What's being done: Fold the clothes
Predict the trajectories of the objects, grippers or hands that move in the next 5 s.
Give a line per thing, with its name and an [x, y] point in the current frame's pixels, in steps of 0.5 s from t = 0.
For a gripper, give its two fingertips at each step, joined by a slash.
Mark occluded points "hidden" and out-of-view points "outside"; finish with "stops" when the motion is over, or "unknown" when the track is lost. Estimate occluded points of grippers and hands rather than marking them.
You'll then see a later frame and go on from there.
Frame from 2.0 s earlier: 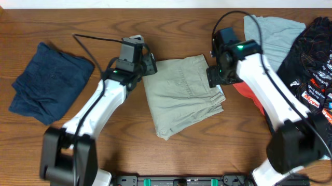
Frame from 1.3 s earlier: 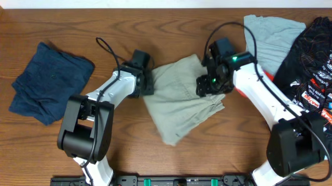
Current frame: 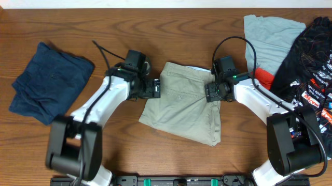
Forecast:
folded khaki shorts: [185, 104] [186, 104] [163, 94] [80, 37] [47, 69] [45, 75] stops
robot's left gripper: [138, 94]/[160, 93] [161, 103]/[167, 103] [145, 98]/[146, 98] [58, 48]/[59, 48] [28, 86]/[36, 79] [34, 98]/[52, 78] [94, 81]/[117, 72] [110, 113]/[136, 110] [94, 116]/[123, 116] [83, 128]/[113, 127] [83, 130]/[113, 129]
robot's right gripper: [209, 95]/[226, 92] [209, 95]/[227, 93] [208, 95]/[228, 93] [214, 89]/[235, 87] [213, 90]/[235, 88] [213, 91]/[235, 89] [207, 91]/[231, 88] [228, 102]/[253, 107] [234, 100]/[260, 104] [237, 106]/[264, 109] [237, 113]/[263, 115]

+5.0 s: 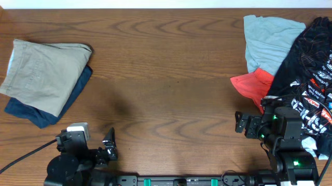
robot's left gripper: [83, 130]/[113, 129] [83, 130]/[113, 129] [83, 130]/[113, 129] [83, 130]/[113, 129] [83, 130]/[113, 129] [83, 130]/[113, 129] [83, 130]/[113, 129] [77, 115]/[106, 109] [81, 102]/[108, 98] [92, 105]/[119, 105] [94, 105]/[121, 106]
robot's right gripper: [237, 113]/[263, 115] [237, 114]/[263, 117] [240, 101]/[269, 97] [236, 103]/[265, 99] [234, 106]/[262, 101] stops

